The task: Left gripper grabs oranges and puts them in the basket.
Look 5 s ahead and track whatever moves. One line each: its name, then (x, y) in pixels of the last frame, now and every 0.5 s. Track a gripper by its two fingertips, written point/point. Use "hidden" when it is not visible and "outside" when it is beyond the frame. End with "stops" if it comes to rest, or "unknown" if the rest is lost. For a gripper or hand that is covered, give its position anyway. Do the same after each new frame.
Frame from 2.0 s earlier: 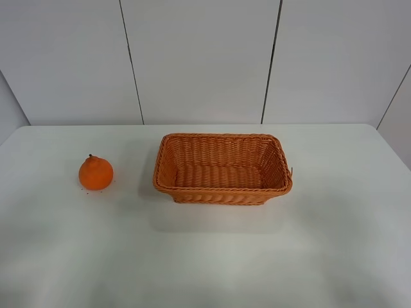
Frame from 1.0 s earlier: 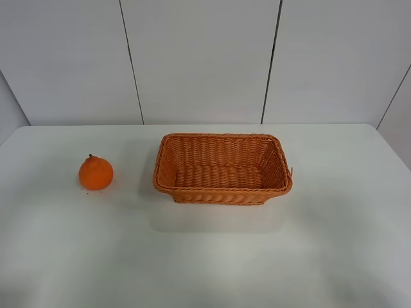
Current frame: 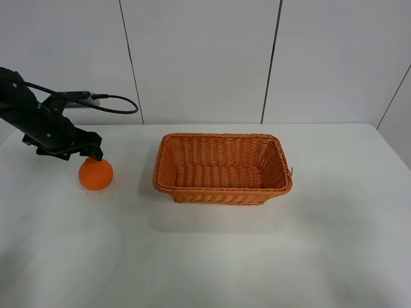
orange with stem: (96, 173) (96, 173) (97, 173) (95, 172) (90, 145) (111, 125) (168, 138) (213, 151) (213, 168) stops
black robot gripper: (67, 160)/(100, 160) (78, 175)/(107, 175) (89, 176)/(109, 168) (92, 173)/(107, 162) (87, 147)/(98, 132) (108, 128)/(117, 112) (165, 139)/(176, 126) (210, 152)/(224, 141) (211, 169)/(224, 159) (211, 172)/(225, 160) (197, 164)/(221, 170)

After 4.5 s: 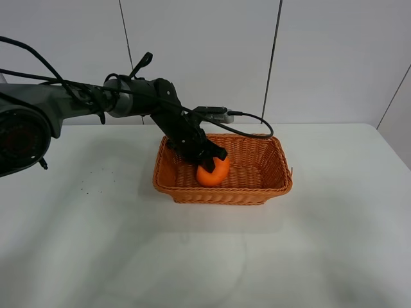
black robot gripper: (211, 172)/(225, 160) (197, 163)/(221, 170) (193, 149)/(219, 157) (165, 132)/(193, 140) (108, 111)/(137, 117) (43, 97)/(78, 102) (5, 93)/(38, 97) outside outside outside outside

